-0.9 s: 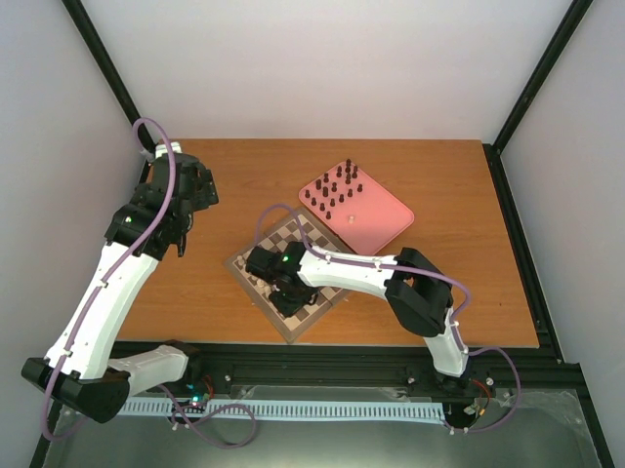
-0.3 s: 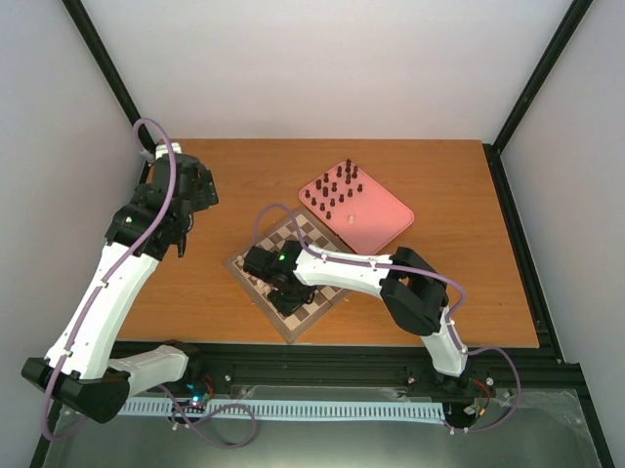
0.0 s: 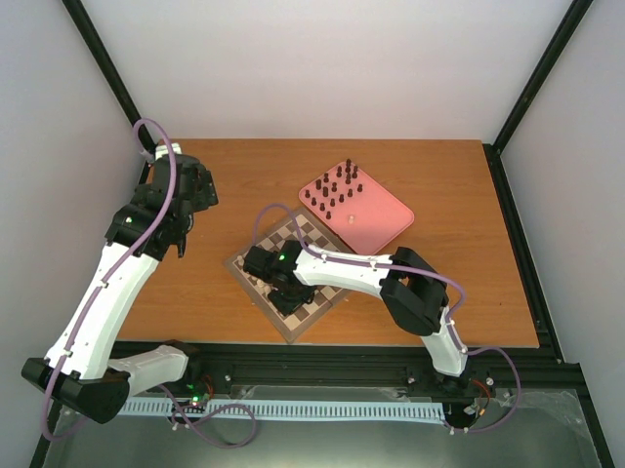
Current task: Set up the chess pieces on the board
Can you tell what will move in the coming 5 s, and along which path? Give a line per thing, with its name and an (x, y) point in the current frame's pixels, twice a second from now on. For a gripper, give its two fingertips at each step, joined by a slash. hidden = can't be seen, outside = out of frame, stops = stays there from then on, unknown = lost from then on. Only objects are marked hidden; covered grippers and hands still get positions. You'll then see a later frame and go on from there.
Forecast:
robot's right gripper: (291, 306)/(296, 302) (292, 305)/(303, 296) (309, 253)/(329, 243) (343, 216)/(363, 213) (342, 215)/(357, 213) (345, 220)/(355, 218) (350, 221)/(352, 220) (317, 255)/(320, 254) (306, 310)/(309, 308) (299, 316)/(302, 314) (300, 313)/(302, 311)

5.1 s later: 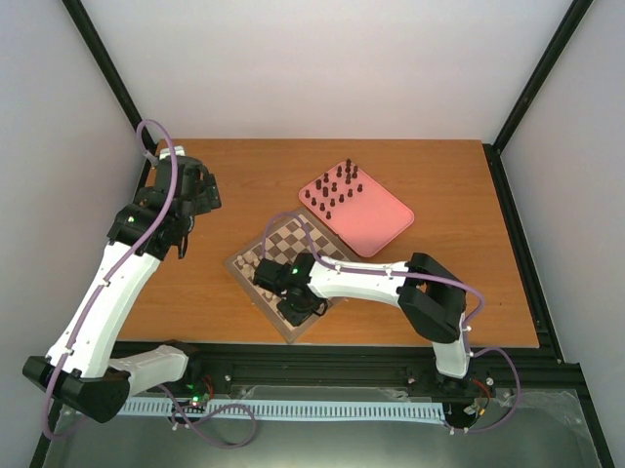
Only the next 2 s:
robot's right gripper: (301, 312)/(303, 310) (300, 313)/(302, 311) (298, 313)/(302, 310) (297, 314)/(305, 308) (287, 306)/(315, 283)

